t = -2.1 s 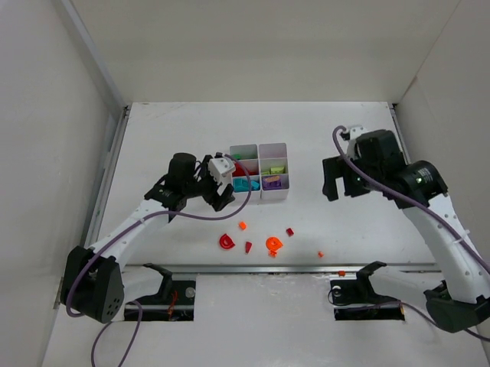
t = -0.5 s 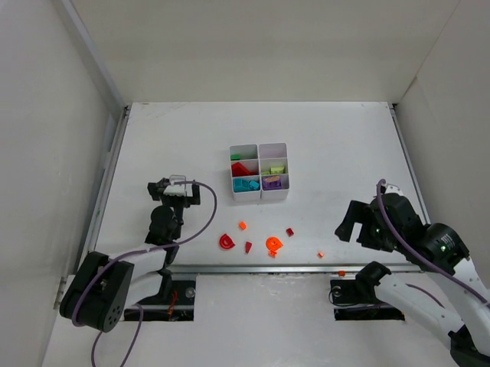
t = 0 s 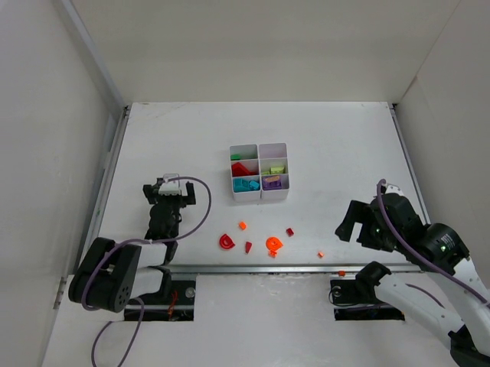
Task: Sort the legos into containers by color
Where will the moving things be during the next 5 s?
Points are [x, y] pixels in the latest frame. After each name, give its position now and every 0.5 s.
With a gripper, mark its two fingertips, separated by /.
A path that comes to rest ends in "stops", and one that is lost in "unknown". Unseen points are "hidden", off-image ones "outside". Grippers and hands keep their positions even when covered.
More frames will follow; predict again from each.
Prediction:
robot's left gripper: [159, 181]/[187, 181] [156, 193]/[183, 191] [152, 183]/[179, 178] stops
robot's right gripper: [337, 230]/[365, 237] [338, 229]/[366, 236] [337, 227]/[366, 235] [332, 228]/[361, 235] [321, 234]/[349, 241] [317, 240]/[341, 256] [307, 246]/[333, 255] [310, 244]/[338, 254] [312, 246]/[339, 255] [312, 246]/[338, 253] [316, 248]/[334, 252]

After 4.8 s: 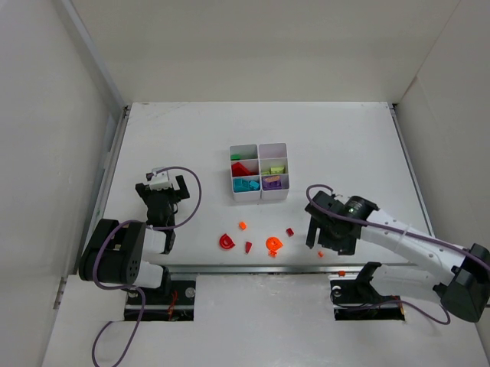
tiny orange lego: [321, 254] [321, 254] [321, 254] [321, 254] [321, 254] hidden [311, 252] [310, 249] [297, 226] [290, 214] [290, 214]
robot's right gripper: [312, 246]/[338, 252] [315, 247]/[335, 251] [313, 254]/[334, 256] [310, 257]/[324, 259] [306, 254]/[323, 257] [307, 254]/[317, 256] [307, 252]/[315, 253] [310, 251]/[313, 252] [309, 239]/[311, 239] [286, 213]/[305, 214] [289, 215]/[304, 215]

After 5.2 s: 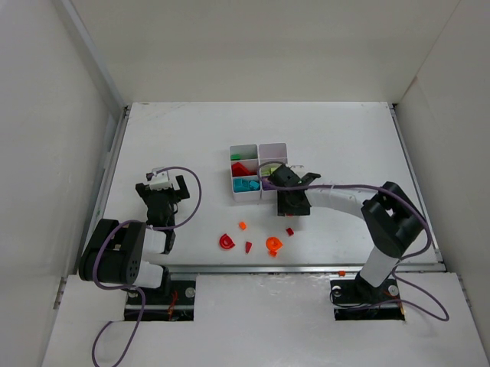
robot's left gripper: [152, 182]/[179, 177] [152, 182]/[179, 177] [152, 183]/[179, 177] [154, 178]/[181, 174] [178, 143]/[204, 157] [185, 148]/[208, 165] [198, 156]/[221, 176] [191, 162]/[216, 179] [187, 165]/[213, 181] [192, 167]/[218, 183] [201, 181]/[226, 199]
robot's right gripper: [285, 213]/[299, 213] [284, 212]/[292, 212] [289, 214]/[290, 214] [289, 177]/[292, 177] [283, 149]/[286, 149] [274, 148]/[283, 146] [266, 153]/[286, 147] [263, 157]/[281, 151] [263, 155]/[274, 152] [265, 153]/[292, 145] [277, 238]/[298, 229]

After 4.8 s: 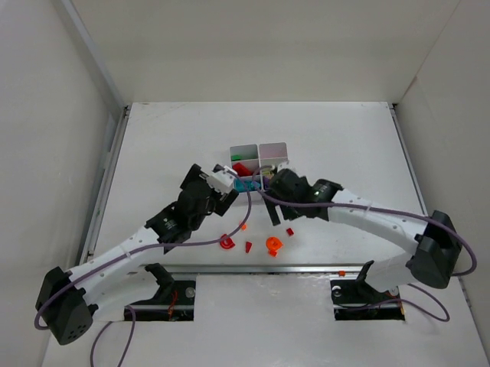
robot's left gripper: [199, 175]/[225, 192] [195, 184]/[221, 201] [191, 183]/[218, 198] [192, 182]/[218, 198] [189, 185]/[217, 196] [188, 182]/[216, 187] [185, 178]/[214, 182] [184, 180]/[212, 183] [181, 182]/[209, 186] [177, 182]/[205, 186] [173, 181]/[202, 184]
robot's right gripper: [275, 216]/[299, 206] [272, 241]/[293, 233] [271, 236]/[294, 228] [269, 221]/[293, 215] [287, 165]/[311, 164] [284, 212]/[301, 209] [285, 229]/[296, 227] [284, 231]/[290, 230] [292, 228]/[294, 227] [258, 161]/[260, 160] [250, 169]/[254, 168]

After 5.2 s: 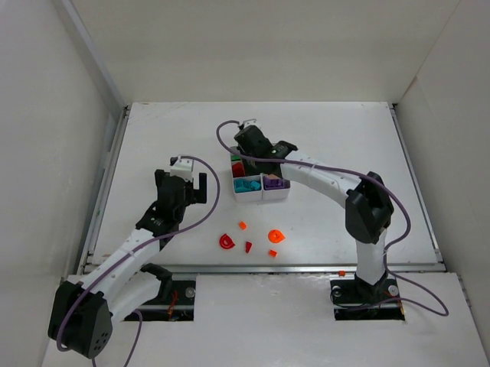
robot's right gripper: [247, 168]/[251, 167] [241, 167]/[260, 160] [266, 220]/[282, 210] [265, 237]/[276, 229] [267, 236]/[275, 231] [269, 234]/[276, 229] [270, 237]/[275, 234] [273, 234]/[276, 232] [272, 139]/[276, 139] [278, 137]/[282, 137] [272, 138]/[276, 138]

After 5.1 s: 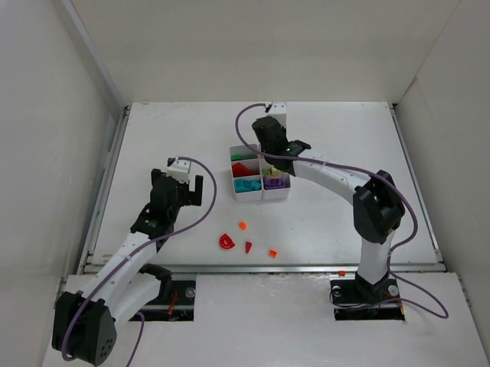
robot's left gripper: [168, 181]/[197, 186] [168, 181]/[196, 186] [168, 181]/[197, 186] [174, 180]/[202, 187] [172, 179]/[200, 186] [171, 178]/[200, 185] [171, 178]/[200, 185] [171, 179]/[200, 185] [171, 179]/[200, 185] [178, 179]/[204, 193] [183, 181]/[206, 198]
robot's right gripper: [271, 139]/[275, 139] [260, 146]/[279, 145] [254, 162]/[281, 152] [263, 259]/[275, 244] [263, 255]/[268, 249] [261, 257]/[270, 247] [263, 255]/[274, 248] [270, 254]/[276, 251] [266, 228]/[272, 225] [274, 147]/[280, 147] [261, 151]/[279, 148]

